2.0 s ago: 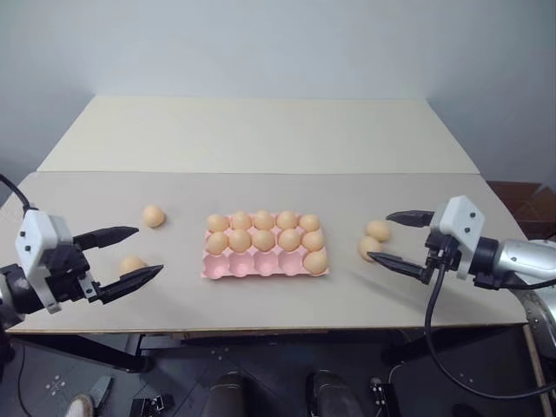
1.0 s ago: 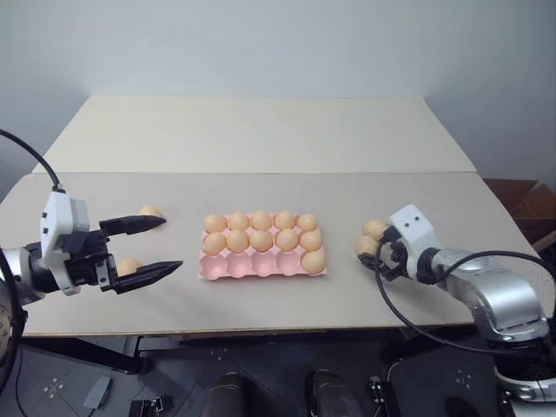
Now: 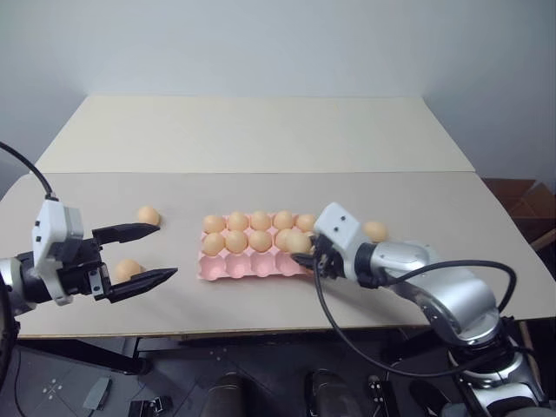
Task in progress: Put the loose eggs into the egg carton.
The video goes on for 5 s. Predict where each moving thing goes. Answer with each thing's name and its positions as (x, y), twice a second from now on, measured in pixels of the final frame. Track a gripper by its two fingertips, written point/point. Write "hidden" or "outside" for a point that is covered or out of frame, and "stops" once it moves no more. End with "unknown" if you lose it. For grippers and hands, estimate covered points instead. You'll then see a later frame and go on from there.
light brown egg: (298, 243) (286, 262) (287, 262) (285, 262) (288, 262) hidden hidden hidden (286, 262) stops
light brown egg: (374, 232) (372, 234) (374, 233) (372, 228) (374, 230) (316, 238) (259, 245) (260, 252) (260, 260) stops
left gripper: (160, 228)/(178, 269) (158, 229)/(175, 269) (142, 233)/(161, 268) (139, 235)/(158, 271) (145, 227)/(165, 265) (145, 228)/(164, 267) (144, 230)/(163, 268) (126, 241)/(148, 276) (103, 254)/(128, 286) (97, 263)/(132, 280) (119, 267)/(148, 276)
right gripper: (309, 237)/(290, 255) (315, 249)/(294, 269) (394, 215)/(372, 248) (405, 218)/(385, 248) (380, 219)/(358, 238) (324, 228)/(303, 247) (268, 236)/(248, 255) (312, 234)/(293, 258) (366, 231)/(349, 262) (375, 221)/(358, 255) (372, 218)/(354, 251)

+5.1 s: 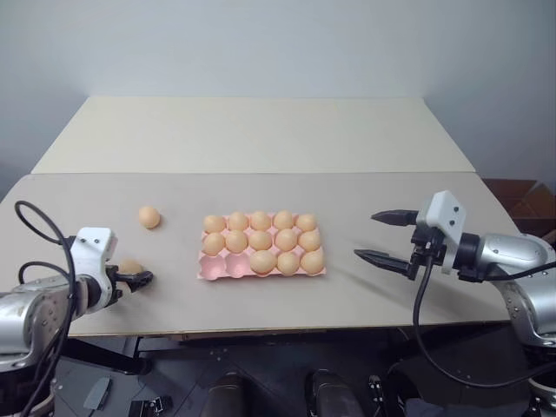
light brown egg: (130, 271) (130, 263) (191, 251) (234, 255) (235, 262) stops
light brown egg: (149, 217) (149, 217) (152, 216) (151, 216) hidden (152, 216) (154, 215) (154, 216) (168, 225) (204, 255) (212, 263)
left gripper: (124, 268)/(152, 275) (123, 256)/(148, 263) (190, 242)/(208, 258) (227, 238)/(239, 262) (171, 226)/(191, 257) (101, 248)/(136, 268) (123, 221)/(156, 232) (152, 206)/(176, 214) (168, 214)/(187, 228) (209, 239)/(219, 260) (178, 231)/(194, 265)

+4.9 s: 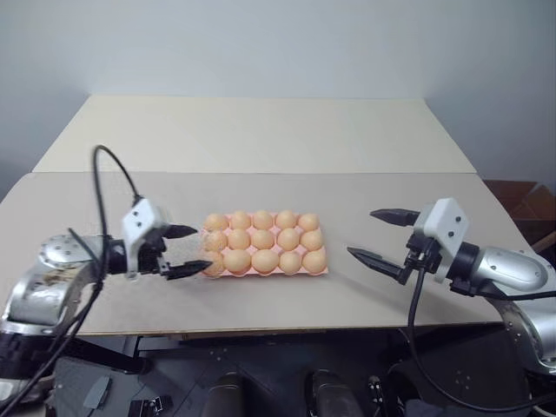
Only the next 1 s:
left gripper: (198, 230)/(213, 262) (97, 236)/(118, 275) (114, 226)/(138, 263)

